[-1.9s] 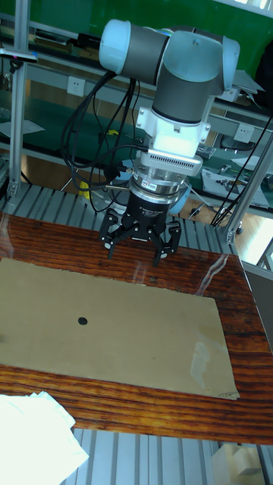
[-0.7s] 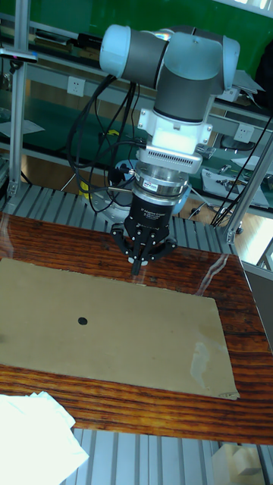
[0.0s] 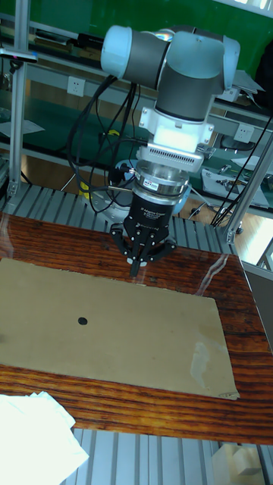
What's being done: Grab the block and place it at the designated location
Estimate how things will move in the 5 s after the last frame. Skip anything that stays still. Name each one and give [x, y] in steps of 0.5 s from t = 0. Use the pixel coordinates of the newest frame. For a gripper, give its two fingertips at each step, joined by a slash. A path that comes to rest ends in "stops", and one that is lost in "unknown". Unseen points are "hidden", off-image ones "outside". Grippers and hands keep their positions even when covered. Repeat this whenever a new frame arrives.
black two-finger gripper: [132, 275]/[135, 276] [132, 276]/[136, 277] [133, 275]/[136, 275] [133, 273]/[136, 274] [133, 272]/[136, 273] [136, 273]/[139, 274] [137, 272]/[141, 272] [136, 268]/[140, 268] [120, 288]/[124, 288] [57, 330]/[60, 330] [20, 338]/[36, 337]

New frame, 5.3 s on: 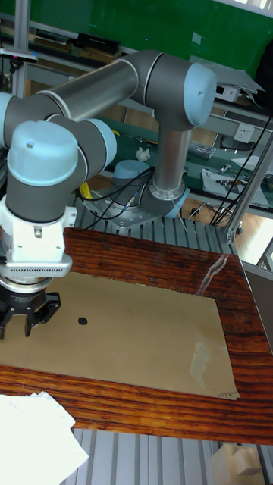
small wooden block: hidden hidden hidden hidden hidden hidden hidden [31, 327] [37, 325] [44, 323] [52, 320]
black two-finger gripper: [2, 338]/[27, 336] [1, 337]/[17, 335] [0, 337]/[9, 336] [0, 340]/[3, 338] [0, 342]/[1, 340] [6, 339]/[9, 338] [15, 333]/[24, 333] [24, 328]/[38, 328] [31, 325]/[44, 326] [37, 322]/[51, 324] [45, 320]/[58, 321]

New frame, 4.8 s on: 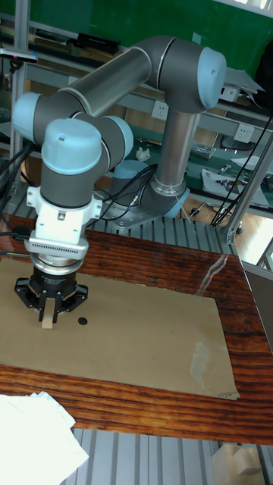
small wooden block: [47, 321] [58, 318] [69, 315] [76, 314] [80, 316] stops
black two-finger gripper: [41, 321]/[54, 323] [52, 318]/[65, 320] [63, 315]/[75, 316] [70, 313]/[83, 315] [74, 315]/[86, 317] [76, 316]/[88, 319] stops

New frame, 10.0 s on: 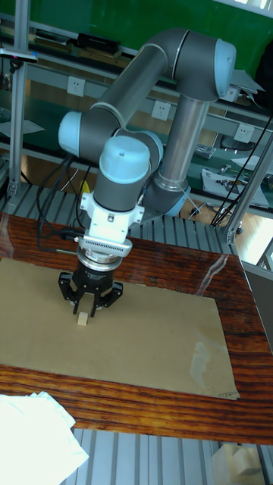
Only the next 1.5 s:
black two-finger gripper: [75, 314]/[92, 316] [74, 313]/[85, 315] [71, 314]/[75, 314] [61, 317]/[65, 318]

